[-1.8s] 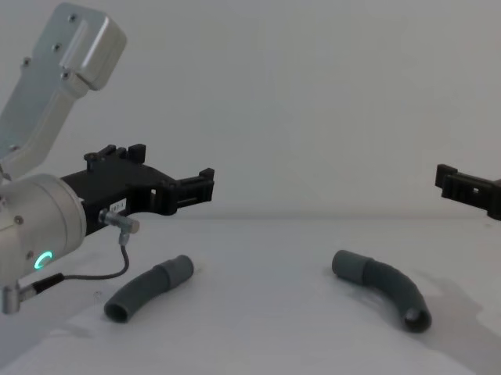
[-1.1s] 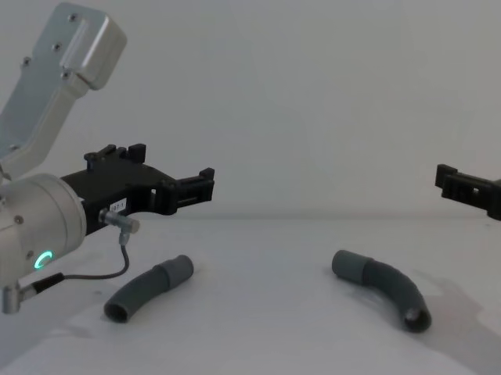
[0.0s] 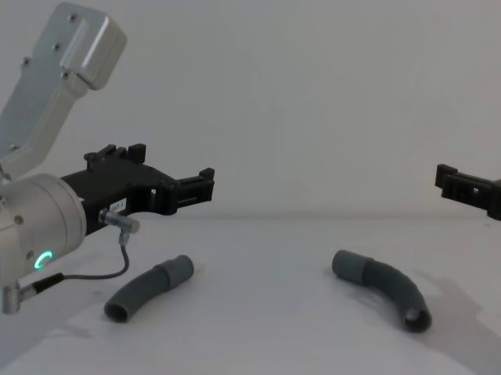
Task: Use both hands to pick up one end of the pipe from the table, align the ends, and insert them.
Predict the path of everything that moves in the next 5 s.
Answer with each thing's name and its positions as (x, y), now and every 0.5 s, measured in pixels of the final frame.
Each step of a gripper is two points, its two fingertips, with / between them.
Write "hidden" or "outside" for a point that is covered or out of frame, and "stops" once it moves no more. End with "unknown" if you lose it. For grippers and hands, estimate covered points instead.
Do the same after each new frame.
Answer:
robot's left gripper: (144, 150)/(209, 177) (138, 160)/(202, 188) (114, 185)/(174, 213) (109, 202)/(165, 230) (107, 221)/(162, 250) (117, 232)/(171, 261) (129, 236)/(183, 262) (134, 241)/(188, 266) (133, 250)/(188, 274) (132, 257)/(186, 280) (138, 260)/(177, 277)

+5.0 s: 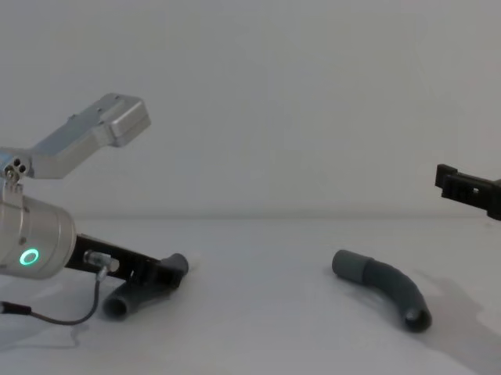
gray hose with white connector: (148, 283) (139, 278) stops
robot's left gripper: (138, 260)/(177, 277) (146, 264)/(166, 273) stops
robot's right gripper: (439, 170)/outside (439, 170)/outside (425, 167)/(495, 155) (391, 179)/(458, 166) (373, 212)/(437, 199) (360, 244)/(420, 225) (356, 262)/(412, 240) (349, 270)/(402, 248) (344, 274)/(397, 254) (340, 280)/(393, 261) (339, 283)/(386, 267)

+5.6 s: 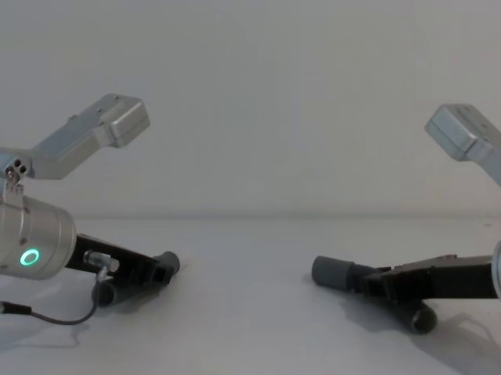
gray hose with white connector: (139, 278) (139, 273) (140, 244) (143, 209) (148, 187) (157, 177) (167, 173) (178, 170) (192, 172) (200, 174) (197, 173)
gray hose with socket end: (377, 288) (373, 280) (367, 246) (363, 215) (369, 210) (374, 208) (374, 205) (375, 202) (373, 202) (370, 201) (368, 198)
robot's left gripper: (146, 264)/(166, 273) (146, 264)/(166, 272) (146, 230)/(166, 239) (154, 190)/(172, 201) (164, 168)/(179, 180) (172, 159)/(182, 174) (184, 158)/(191, 174) (201, 153)/(207, 171) (216, 155)/(222, 173) (225, 158)/(231, 175) (219, 157)/(226, 175)
robot's right gripper: (353, 279)/(372, 273) (358, 277)/(368, 274) (352, 235)/(361, 232) (345, 200)/(354, 195) (350, 201)/(357, 195) (361, 189)/(366, 183) (359, 184)/(364, 178) (355, 191)/(359, 184) (352, 191)/(356, 185) (350, 189)/(354, 182) (348, 187)/(352, 181)

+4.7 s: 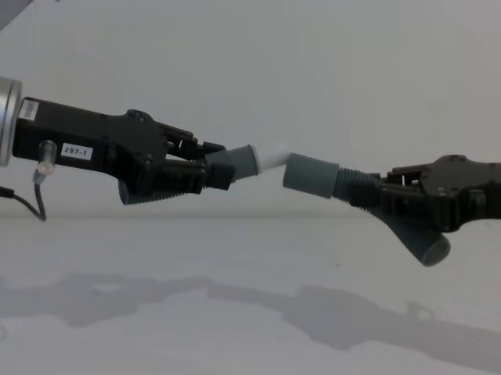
gray hose with white connector: (202, 175) (194, 174) (189, 176) (188, 178) (190, 181) (194, 185) (197, 186) (199, 184) (199, 187) (188, 212) (181, 218)
gray hose with socket end: (369, 200) (366, 198) (363, 196) (361, 197) (360, 196) (357, 189) (355, 188) (355, 189) (355, 191) (357, 194) (352, 197)
robot's left gripper: (225, 158)/(231, 176) (215, 157)/(223, 174) (211, 159)/(218, 177) (210, 161)/(218, 178) (211, 164)/(219, 181) (214, 170)/(222, 187) (216, 170)/(224, 186) (224, 163)/(232, 179) (231, 168)/(235, 186) (217, 192)/(219, 211) (208, 202)/(209, 222)
robot's right gripper: (349, 188)/(354, 182) (347, 188)/(351, 182) (344, 184)/(348, 179) (342, 186)/(346, 180) (342, 188)/(346, 183) (338, 177)/(343, 172) (335, 176)/(339, 171) (334, 178)/(338, 173) (335, 178)/(339, 172) (340, 177)/(344, 171) (336, 178)/(339, 170)

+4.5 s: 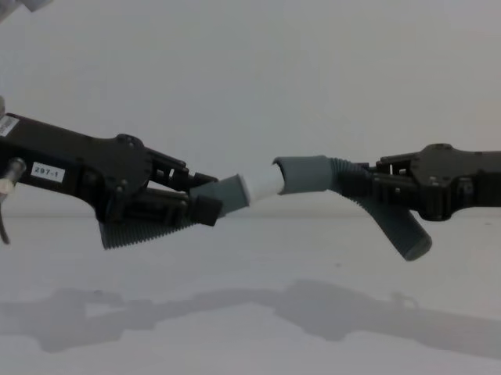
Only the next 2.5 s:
gray hose with white connector: (188, 212) (181, 218) (176, 224) stops
gray hose with socket end: (357, 194) (352, 197) (347, 200) (344, 204) stops
robot's left gripper: (217, 192)/(219, 211) (208, 202)/(209, 222) (205, 205)/(206, 224) stops
robot's right gripper: (340, 177)/(344, 171) (336, 178)/(339, 170) (326, 189)/(327, 179) (322, 197)/(322, 186) stops

